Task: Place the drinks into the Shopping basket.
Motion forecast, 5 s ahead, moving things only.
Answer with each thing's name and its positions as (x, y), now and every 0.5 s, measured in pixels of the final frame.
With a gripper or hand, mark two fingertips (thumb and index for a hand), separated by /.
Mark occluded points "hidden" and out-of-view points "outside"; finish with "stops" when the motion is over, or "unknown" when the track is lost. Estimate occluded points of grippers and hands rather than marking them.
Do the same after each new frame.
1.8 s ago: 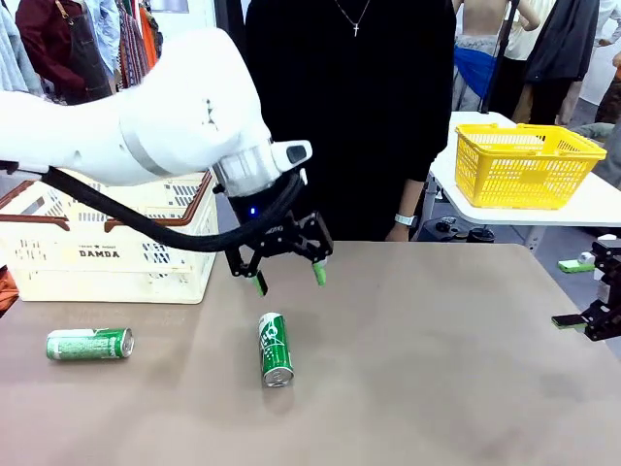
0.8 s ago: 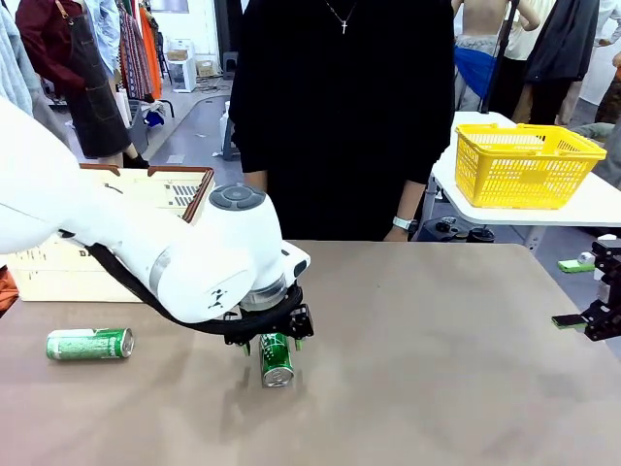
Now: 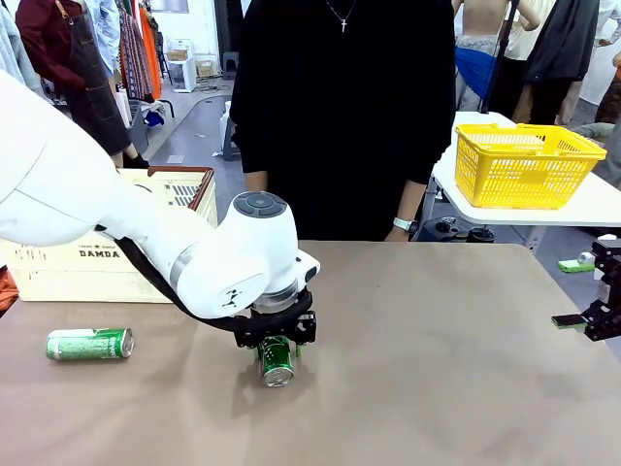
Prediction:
green soda can: (276, 349) (274, 344) (249, 333) (225, 321) (175, 278) (76, 175) (74, 179) (76, 182) (82, 199) (88, 214) (96, 237)
robot's left gripper: (299, 350)/(261, 352) (289, 344)/(263, 346) (270, 315)/(242, 315) (235, 314)/(202, 312) (228, 295)/(196, 296) (82, 163)/(52, 167) (101, 185)/(74, 186) (101, 187)/(74, 188) (104, 207)/(81, 206) (107, 228)/(86, 227) (113, 234)/(89, 233)

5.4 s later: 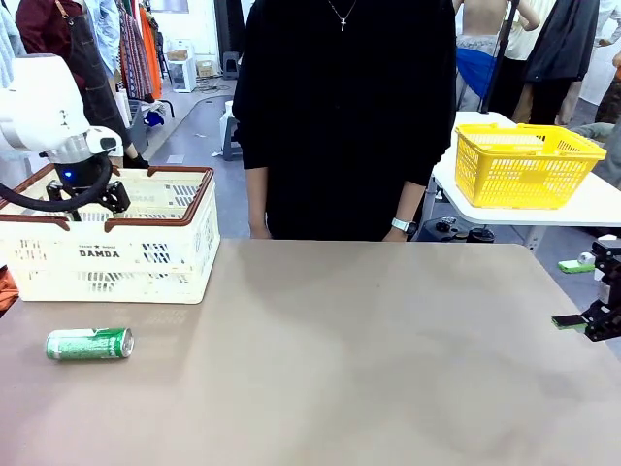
hand on the left: (272, 249)/(266, 264) (270, 249)/(264, 264) (268, 249)/(263, 264) (267, 249)/(261, 264) (264, 249)/(259, 264) (257, 249)/(251, 264) (248, 249)/(243, 264) (247, 249)/(241, 264) (253, 249)/(247, 264) (267, 249)/(261, 264) (280, 249)/(274, 264)
hand on the right: (380, 249)/(384, 265) (378, 249)/(382, 265) (376, 249)/(380, 265) (374, 249)/(378, 265) (371, 249)/(375, 265) (364, 249)/(368, 265) (355, 249)/(359, 265) (355, 249)/(359, 265) (363, 249)/(367, 265) (376, 249)/(380, 265) (387, 249)/(390, 265)
robot's left gripper: (118, 227)/(81, 225) (119, 203)/(80, 205) (89, 135)/(66, 167) outside/(4, 252) outside outside outside outside (40, 329)/(33, 319) (75, 326)/(48, 335) (78, 330)/(52, 336)

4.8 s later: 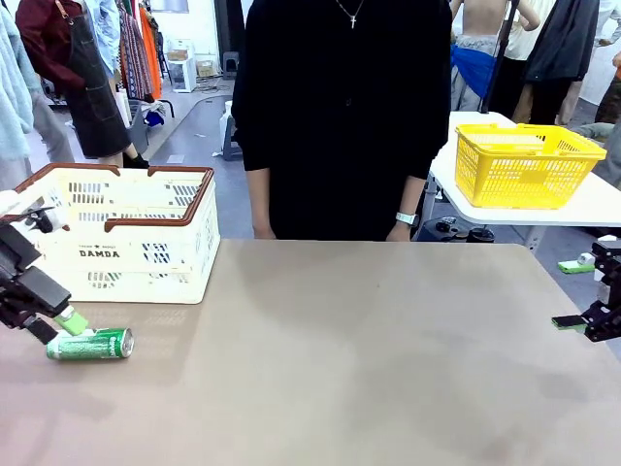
green soda can: (89, 344) (89, 344) (89, 344) (89, 344) (89, 343) (90, 343) (90, 342) (86, 337) (68, 320) (17, 278) (6, 248)
hand on the left: (276, 249)/(270, 264) (286, 249)/(280, 264) (289, 249)/(283, 264) (294, 249)/(288, 264) (299, 249)/(293, 264) (300, 249)/(294, 264) (301, 249)/(295, 264) (300, 249)/(294, 264) (289, 249)/(283, 264) (275, 249)/(269, 264) (266, 249)/(260, 264)
hand on the right: (384, 249)/(388, 265) (390, 249)/(394, 265) (393, 249)/(397, 265) (399, 250)/(403, 265) (405, 251)/(409, 266) (408, 251)/(411, 266) (410, 251)/(413, 267) (410, 251)/(413, 267) (400, 251)/(403, 267) (385, 251)/(389, 267) (375, 250)/(379, 266)
robot's left gripper: (77, 332)/(51, 338) (66, 309)/(47, 293) (34, 332)/(60, 291) (31, 331)/(58, 290) (63, 334)/(83, 296) (79, 358)/(99, 322) (86, 366)/(104, 330) (89, 362)/(101, 338) (75, 347)/(86, 324) outside/(9, 280) outside/(10, 283)

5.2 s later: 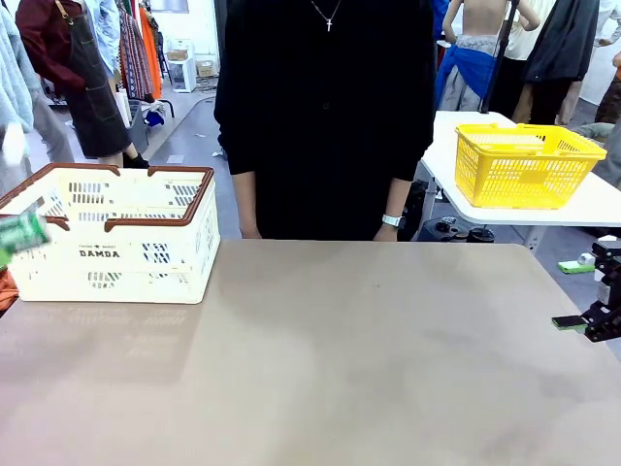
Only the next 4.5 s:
green soda can: (6, 237) (12, 215) (19, 193) (30, 179) (55, 197) (67, 211) (73, 227) (83, 259) (85, 266) (85, 266)
robot's left gripper: outside/(3, 257) (35, 182)/(11, 178) (45, 180)/(19, 179) (53, 180)/(28, 179) (79, 200)/(55, 200) (88, 220)/(65, 221) (91, 216)/(57, 216) (92, 205)/(52, 206) (75, 157)/(39, 181) outside

